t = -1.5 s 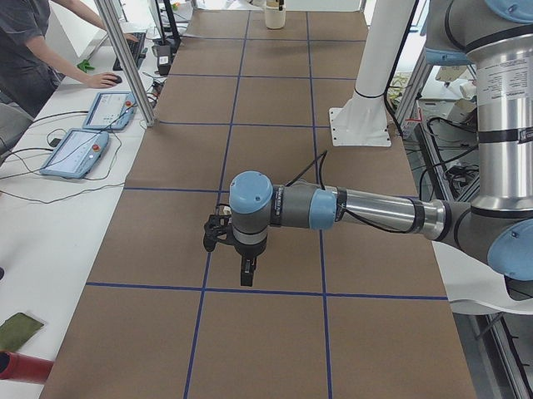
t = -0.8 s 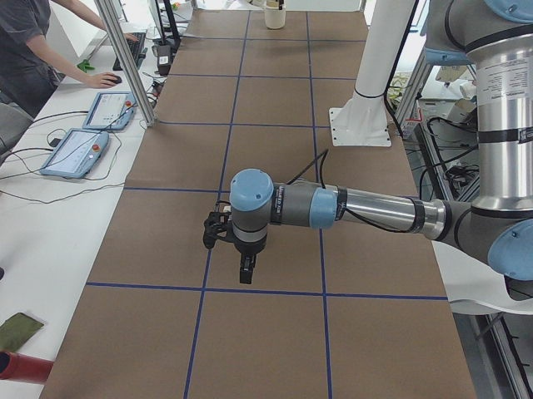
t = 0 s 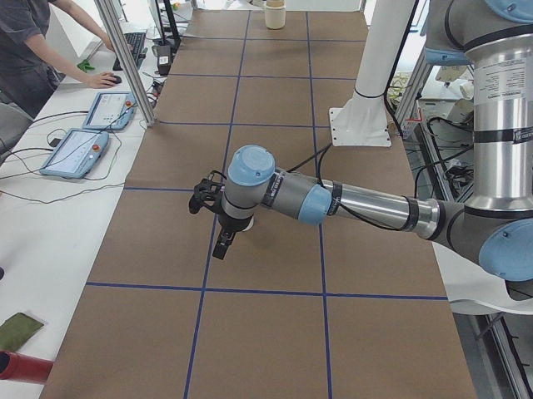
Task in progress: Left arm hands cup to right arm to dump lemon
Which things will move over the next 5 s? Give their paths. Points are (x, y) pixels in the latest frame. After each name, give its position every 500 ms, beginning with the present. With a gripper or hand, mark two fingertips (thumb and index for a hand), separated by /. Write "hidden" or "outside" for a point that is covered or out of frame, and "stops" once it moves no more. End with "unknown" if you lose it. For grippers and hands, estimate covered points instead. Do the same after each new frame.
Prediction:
white cup with handle: (241, 218) (241, 218) (241, 218) (241, 218) (241, 218) (242, 210) (241, 197) (221, 164) (202, 132) (198, 110) (203, 97)
human hand on the left: (111, 75)/(117, 79) (83, 74)/(86, 79) (55, 72)/(54, 79) (34, 73)/(29, 81) (35, 82)/(31, 88) outside outside outside outside outside outside
robot's left gripper: (217, 251)/(230, 225) (219, 234)/(234, 211) (234, 224)/(242, 200) (241, 223)/(245, 201) (242, 225)/(245, 207) (242, 218)/(242, 216) (242, 200)/(242, 199) (224, 161)/(224, 160) (207, 129)/(206, 129) (202, 107)/(201, 107) (212, 95)/(211, 95)
robot's right gripper: (263, 1)/outside (258, 4)/outside (255, 18)/(250, 11) (253, 26)/(248, 19) (253, 27)/(248, 20) (253, 27)/(248, 20) (250, 27)/(244, 20) (239, 30)/(231, 22) (230, 41)/(220, 31) (231, 57)/(220, 46) (231, 74)/(221, 60)

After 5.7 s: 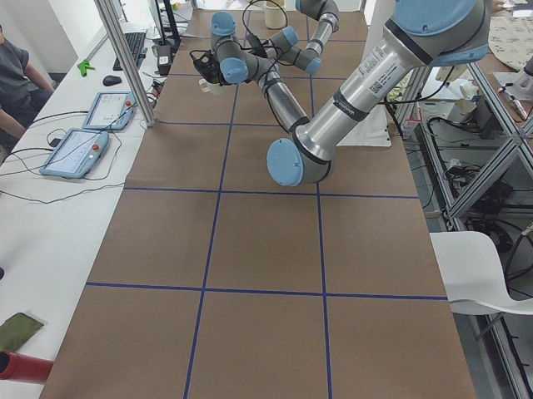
white cup with handle: (214, 85) (218, 84) (222, 83) (224, 81) (225, 79) (227, 77) (228, 76) (228, 76) (229, 75) (229, 75) hidden
robot's left gripper: (222, 84)/(222, 83) (226, 83)/(225, 82) (230, 83)/(230, 83) (231, 80)/(231, 79) (232, 78)/(231, 78) (234, 77)/(234, 77) (235, 77)/(235, 76) (237, 76)/(236, 75) (238, 77)/(236, 73) (238, 81)/(229, 64) (217, 102)/(210, 82)
robot's right gripper: (234, 84)/(226, 70) (235, 84)/(226, 69) (234, 84)/(225, 68) (234, 84)/(225, 68) (234, 84)/(225, 68) (234, 84)/(225, 68) (234, 83)/(225, 68) (234, 83)/(225, 68) (234, 84)/(226, 69) (234, 83)/(226, 68) (235, 72)/(228, 59)

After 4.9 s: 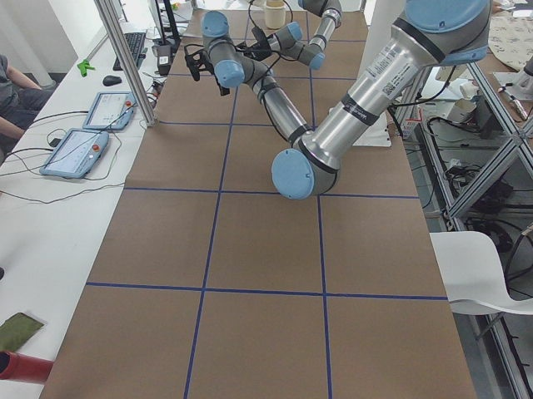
white cup with handle: hidden hidden (235, 30) (245, 20) (254, 10) (259, 5) stops
robot's left gripper: (224, 93)/(215, 74) (200, 136)/(198, 115) (179, 203)/(190, 182) (179, 243)/(195, 220) (182, 250)/(198, 226) (193, 256)/(207, 230) (198, 256)/(211, 230) (196, 253)/(210, 226) (194, 249)/(208, 224) stops
robot's right gripper: (235, 75)/(228, 61) (232, 62)/(227, 50) (238, 42)/(234, 32) (247, 26)/(244, 18) (260, 14)/(257, 10) (268, 10)/(266, 8) (274, 0)/(273, 2) outside/(275, 1) outside outside outside

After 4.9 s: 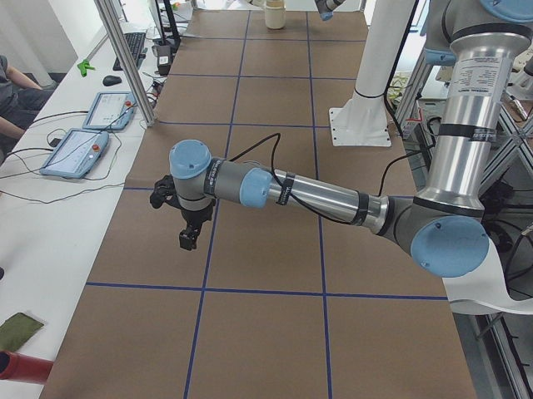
human hand on the right: outside outside (43, 81)/(48, 85) (29, 81)/(33, 86) (20, 81)/(24, 87) outside outside outside outside outside outside
robot's right gripper: outside outside outside outside outside outside outside outside outside outside/(286, 2) (282, 1)/(278, 5)

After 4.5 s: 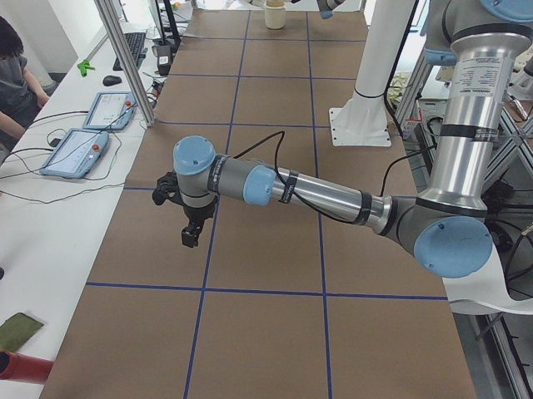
white cup with handle: (257, 1) (254, 2) (251, 4) (244, 11) (231, 22) (218, 33) hidden hidden hidden hidden hidden
robot's left gripper: (195, 244)/(209, 218) (195, 244)/(210, 219) (194, 239)/(209, 214) (195, 227)/(210, 202) (195, 198)/(205, 172) (203, 159)/(207, 136) (212, 129)/(212, 108) (214, 112)/(213, 92) (210, 107)/(209, 87) (215, 95)/(213, 75) (219, 91)/(217, 71)
robot's right gripper: outside/(286, 2) outside/(280, 5) (267, 8)/(262, 6) (241, 14)/(236, 10) (225, 26)/(220, 20) (218, 51)/(214, 44) (213, 70)/(210, 58) (212, 79)/(208, 64) (214, 85)/(209, 69) (219, 89)/(214, 73) (221, 89)/(218, 74)

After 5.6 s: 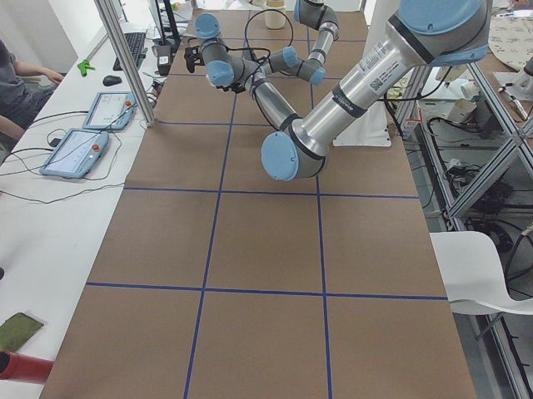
white cup with handle: (219, 78) (219, 79) (219, 79) (219, 79) (219, 80) (217, 81) (215, 84) (207, 95) (200, 106) (209, 138) (220, 171)
human hand on the right: (57, 81)/(65, 81) (60, 77)/(68, 75) (57, 81)/(64, 79) (52, 85)/(59, 85) (56, 79)/(62, 79) (57, 74)/(64, 73) (57, 71)/(64, 70) (57, 75)/(64, 74) (57, 80)/(64, 79) (55, 84)/(61, 83) (52, 88)/(58, 87)
robot's left gripper: (221, 88)/(219, 73) (223, 86)/(223, 77) (224, 86)/(223, 78) (223, 83)/(223, 82) (222, 83)/(222, 83) (222, 84)/(221, 83) (216, 85)/(216, 85) (207, 88)/(207, 88) (200, 107)/(200, 106) (204, 139)/(204, 138) (217, 178)/(218, 177)
robot's right gripper: (223, 90)/(220, 74) (224, 90)/(221, 74) (224, 89)/(221, 74) (225, 89)/(222, 74) (231, 91)/(227, 74) (246, 89)/(241, 74) (254, 75)/(248, 61) (245, 71)/(239, 59) (225, 58)/(221, 48) (221, 39)/(219, 30) (223, 21)/(221, 12)

